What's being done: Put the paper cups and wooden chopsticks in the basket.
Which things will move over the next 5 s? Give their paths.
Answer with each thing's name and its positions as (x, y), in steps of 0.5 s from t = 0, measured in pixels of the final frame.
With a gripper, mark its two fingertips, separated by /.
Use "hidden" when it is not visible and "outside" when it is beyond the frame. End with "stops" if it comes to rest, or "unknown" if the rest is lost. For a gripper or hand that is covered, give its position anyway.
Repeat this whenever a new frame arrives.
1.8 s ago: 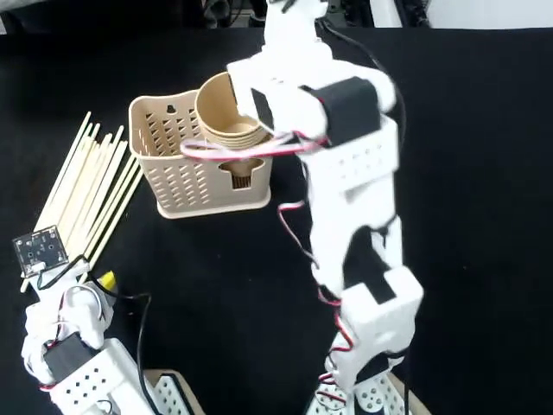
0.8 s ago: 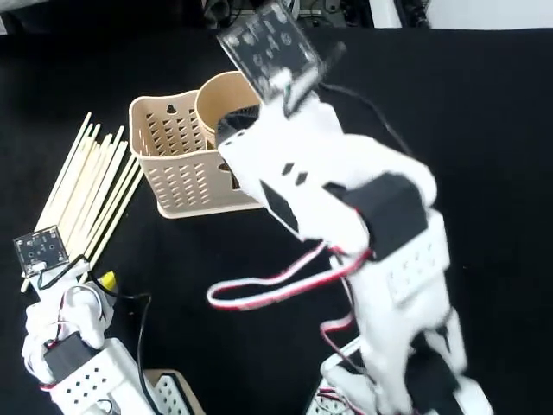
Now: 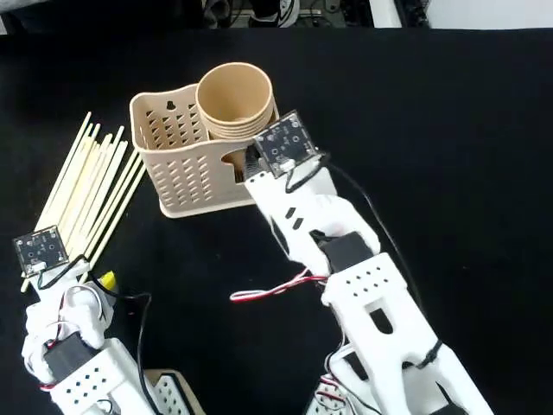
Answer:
wooden chopstick: (69, 197) (69, 197) (69, 197) (69, 197) (69, 197) (69, 197) (66, 195) (57, 192) (39, 165) (21, 121) (26, 104)
wooden chopstick: (64, 199) (64, 199) (64, 199) (64, 199) (64, 199) (64, 199) (62, 197) (53, 195) (38, 172) (24, 149) (17, 203)
wooden chopstick: (78, 201) (78, 201) (78, 201) (78, 201) (78, 201) (78, 201) (73, 197) (61, 193) (44, 172) (54, 150) (131, 232)
wooden chopstick: (86, 194) (86, 194) (86, 194) (86, 194) (86, 194) (86, 194) (78, 192) (63, 188) (45, 167) (50, 142) (114, 119)
pile of wooden chopsticks: (84, 201) (84, 201) (84, 201) (84, 201) (84, 201) (84, 201) (82, 200) (77, 199) (72, 196) (73, 194) (81, 192)
left gripper: (105, 275)/(112, 273) (105, 275)/(112, 273) (105, 275)/(112, 273) (104, 271)/(110, 269) (87, 243)/(105, 246) (61, 198)/(98, 210) (50, 180)/(86, 193) (52, 178)/(70, 186) (38, 150)/(48, 156) (19, 104)/(29, 107) (9, 61)/(19, 61)
right gripper: (248, 149)/(256, 145) (216, 114)/(224, 111) (223, 112)/(230, 109) (286, 127)/(295, 123) (328, 160)/(337, 156) (355, 204)/(363, 201) (366, 221)/(373, 219) stops

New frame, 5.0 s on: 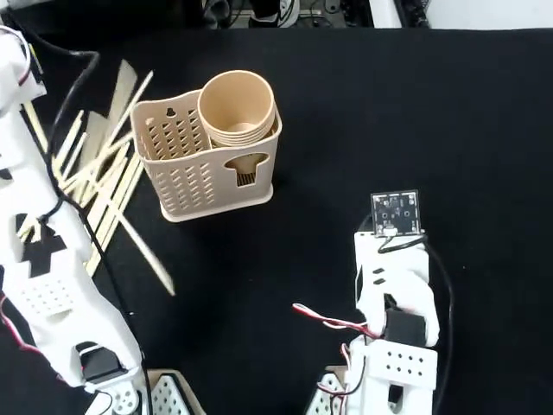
wooden chopstick: (26, 104) (67, 73) (89, 68) (108, 89) (114, 85) (122, 86) (138, 109) (154, 132) (157, 137) stops
wooden chopstick: (17, 203) (7, 216) stops
wooden chopstick: (131, 232) (143, 233) stops
wooden chopstick: (114, 119) (140, 118) (166, 103) (180, 99) stops
left gripper: (9, 61)/(19, 61) (43, 17)/(54, 12) (54, 16)/(64, 11) (84, 55)/(95, 49) (100, 68)/(110, 63) (103, 91)/(112, 86) (56, 151)/(65, 146) (9, 211)/(18, 206) (0, 236)/(9, 232) (0, 253)/(10, 251) outside

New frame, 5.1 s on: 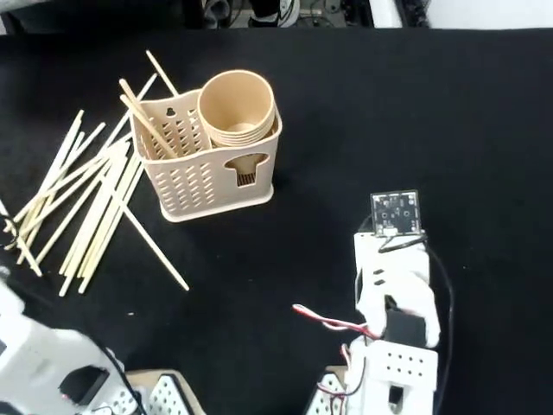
wooden chopstick: (9, 216) (9, 216) (9, 216) (9, 216) (9, 216) (12, 218) (11, 218) (9, 216) hidden hidden (37, 184)
left gripper: outside outside outside (0, 221)/(7, 213) (0, 213)/(7, 202) (0, 216)/(7, 209) (0, 213)/(5, 208) (0, 213)/(2, 209) outside outside (8, 116)/(10, 111)

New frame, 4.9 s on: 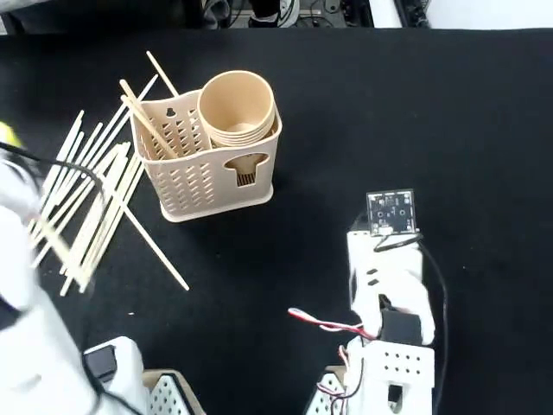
wooden chopstick: (29, 199) (71, 124) (112, 76) (133, 72) (173, 128) (195, 128) stops
wooden chopstick: (52, 173) (52, 173) (52, 173) (52, 173) (52, 173) (52, 173) (52, 173) (54, 174) (71, 145) (62, 150) (49, 135)
left gripper: (0, 126)/(0, 121) (42, 75)/(52, 69) (85, 35)/(98, 30) (113, 35)/(125, 30) (138, 63)/(173, 57) (22, 112)/(58, 106) (33, 166)/(71, 169) (54, 157)/(90, 168) (66, 152)/(74, 156) (58, 150)/(66, 153) (45, 140)/(53, 141)
right gripper: (359, 216)/(366, 214) (356, 210)/(363, 208) (356, 204)/(363, 202) stops

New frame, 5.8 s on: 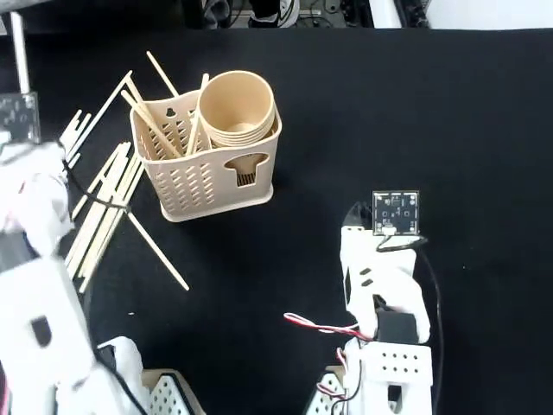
wooden chopstick: (28, 111) (77, 137) (138, 85) (191, 130) stops
wooden chopstick: (143, 233) (143, 233) (143, 233) (143, 233) (143, 233) (143, 233) (136, 242) (128, 251) (99, 216) (70, 207) (40, 298)
left gripper: (24, 123)/(33, 123) (64, 129)/(73, 126) (137, 93)/(147, 89) (134, 109)/(168, 101) (88, 137)/(121, 135) (41, 164)/(73, 169) (67, 174)/(88, 176) (93, 183)/(102, 182) (46, 129)/(55, 127) (9, 86)/(17, 83) outside

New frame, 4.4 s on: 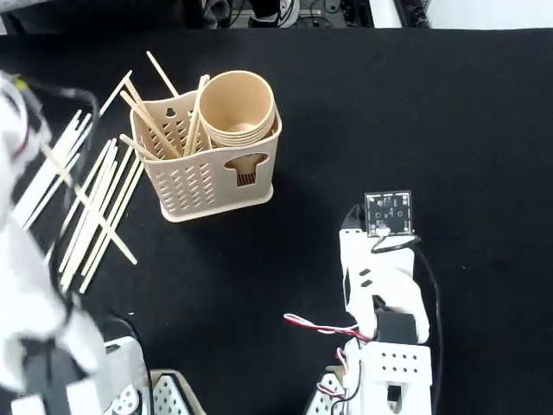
wooden chopstick: (76, 188) (46, 280) (39, 303) (41, 165) (138, 115) (145, 125) (149, 132) stops
left gripper: (9, 86)/(17, 83) outside outside (13, 212)/(15, 206) (66, 59)/(82, 56) (82, 75)/(123, 71) (86, 104)/(139, 103) (76, 152)/(119, 160) (75, 182)/(104, 192) (82, 180)/(95, 185) (78, 173)/(86, 176)

